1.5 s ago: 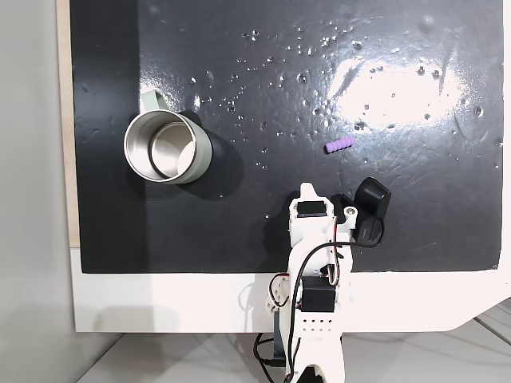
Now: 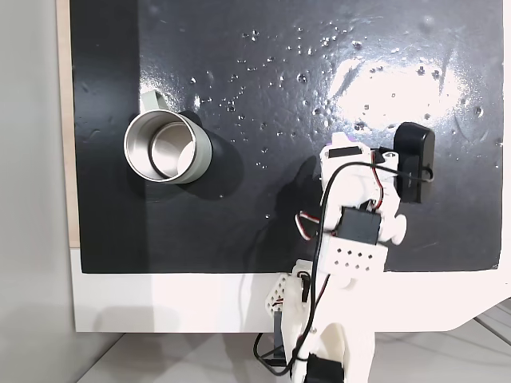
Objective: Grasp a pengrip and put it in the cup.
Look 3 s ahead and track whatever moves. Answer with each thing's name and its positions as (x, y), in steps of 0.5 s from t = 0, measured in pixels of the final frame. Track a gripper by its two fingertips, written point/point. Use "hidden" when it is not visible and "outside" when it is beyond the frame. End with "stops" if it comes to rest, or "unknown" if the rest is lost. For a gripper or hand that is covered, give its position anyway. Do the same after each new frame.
gripper: (344, 154)/(343, 138) (344, 153)/(343, 133) (349, 151)/(348, 139) (349, 144)/(349, 143) (260, 136)/(260, 135) (174, 133)/(174, 133) (167, 134)/(155, 123)

